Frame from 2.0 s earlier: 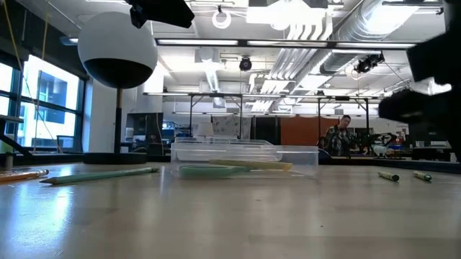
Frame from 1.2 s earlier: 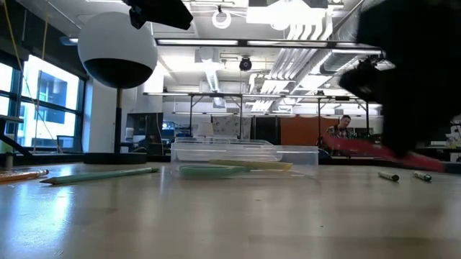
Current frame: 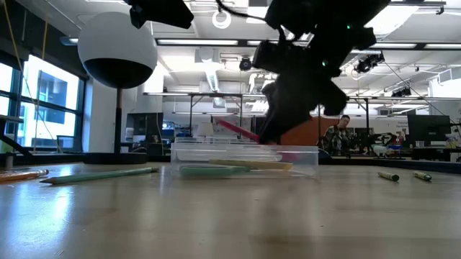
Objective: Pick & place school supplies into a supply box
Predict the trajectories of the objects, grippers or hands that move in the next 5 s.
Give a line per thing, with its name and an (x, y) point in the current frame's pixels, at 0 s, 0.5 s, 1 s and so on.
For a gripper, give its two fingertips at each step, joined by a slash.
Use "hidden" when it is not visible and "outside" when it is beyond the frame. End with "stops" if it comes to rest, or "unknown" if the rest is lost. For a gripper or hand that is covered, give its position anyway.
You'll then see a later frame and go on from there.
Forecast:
pink highlighter: (255, 137) (255, 155) (254, 166) stops
black pen: hidden hidden hidden hidden hidden hidden hidden (317, 92) (256, 119) (254, 162) (254, 164)
robot's right gripper: (260, 142)/(259, 141) (256, 127)/(253, 126) (451, 51)/(418, 60) outside outside outside outside (288, 81)/(286, 81) (230, 118)/(230, 118) (229, 137)/(228, 136) (259, 88)/(260, 92)

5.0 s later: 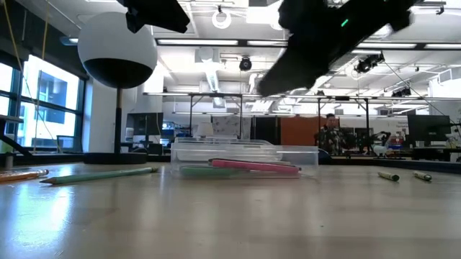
glossy dark pen: hidden hidden hidden hidden hidden hidden hidden hidden (272, 104) (262, 128) (250, 151)
robot's right gripper: (259, 88)/(260, 92) outside outside outside outside outside outside outside (258, 84)/(259, 84) (241, 103)/(241, 103) (222, 133)/(222, 131)

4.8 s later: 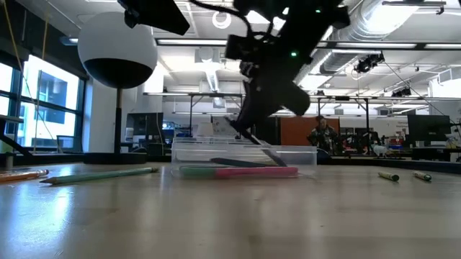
glossy dark pen: (256, 142) (240, 164) stops
grey pen: hidden hidden hidden hidden hidden hidden hidden hidden (297, 96) (250, 121) (242, 156)
robot's left gripper: (186, 33)/(189, 27) (185, 33)/(188, 28) (185, 33)/(189, 27) (186, 32)/(189, 26) (186, 32)/(189, 26) (186, 32)/(190, 26) (186, 32)/(189, 26) (186, 32)/(189, 26) (186, 32)/(190, 26) (175, 16)/(179, 11) (167, 23)/(171, 19)
robot's right gripper: (238, 130)/(238, 129) (224, 133)/(223, 129) (312, 84)/(307, 86) outside outside outside outside outside (282, 88)/(282, 88) (201, 105)/(201, 105) (192, 141)/(192, 140)

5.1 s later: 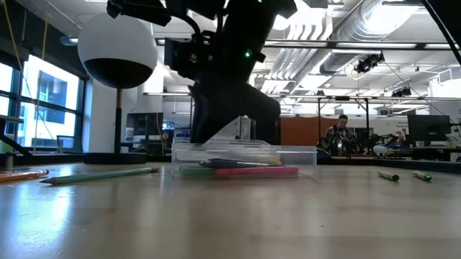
robot's right gripper: (199, 144)/(197, 142) (221, 126)/(218, 120) (313, 90)/(310, 90) (380, 126)/(377, 129) (410, 159)/(404, 158) (428, 167)/(419, 166) (429, 166)/(421, 165) (383, 121)/(376, 123) (406, 124)/(395, 122) (410, 160)/(396, 157) (395, 169)/(383, 166)

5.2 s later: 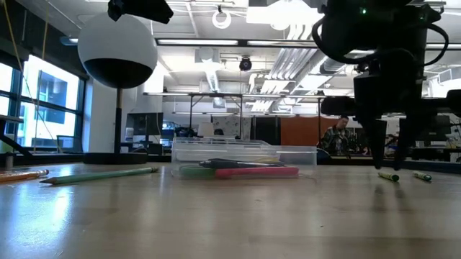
dark-tipped crayon: (388, 176) (389, 177) (377, 173) (278, 143) hidden hidden hidden hidden hidden hidden hidden
yellow-green crayon: (422, 176) (422, 176) (422, 176) (422, 176) (422, 176) (422, 176) (422, 176) (422, 176) (423, 177) (424, 176) (329, 112)
robot's right gripper: (395, 170)/(383, 168) (399, 184)/(386, 182) (378, 176)/(375, 175) (244, 81)/(244, 81) (239, 143)/(237, 141) (296, 135)/(290, 131) (428, 127)/(417, 125) (447, 170)/(433, 167) (434, 176)/(421, 172) (435, 185)/(434, 185) (322, 107)/(321, 107)

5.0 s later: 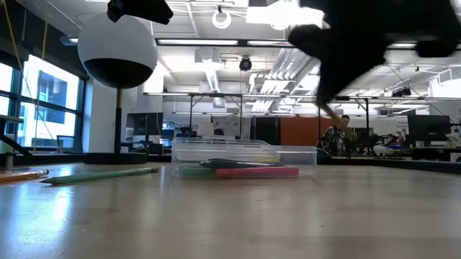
yellow-green crayon: (329, 112) (251, 134) hidden hidden hidden hidden hidden hidden hidden hidden hidden
green pencil: (99, 176) (99, 176) (99, 176) (99, 176) (99, 176) (104, 169) (109, 160) (92, 157) (84, 168) (81, 175) (85, 174)
robot's left gripper: (169, 21)/(173, 14) (168, 23)/(171, 14) (93, 62)/(94, 54) (67, 109)/(73, 106) (123, 148)/(135, 146) (121, 179)/(134, 179) (132, 180)/(133, 180) (149, 97)/(149, 96) (160, 112)/(168, 111) (128, 154)/(139, 150) (130, 176)/(139, 174)
robot's right gripper: (322, 107)/(321, 107) (237, 120)/(237, 120) (235, 118)/(234, 114) (231, 113)/(232, 110) (209, 90)/(210, 87) (211, 93)/(212, 90) (210, 92)/(212, 89) (236, 101)/(235, 97) (253, 99)/(252, 94) (252, 98)/(251, 93) (246, 95)/(247, 91)

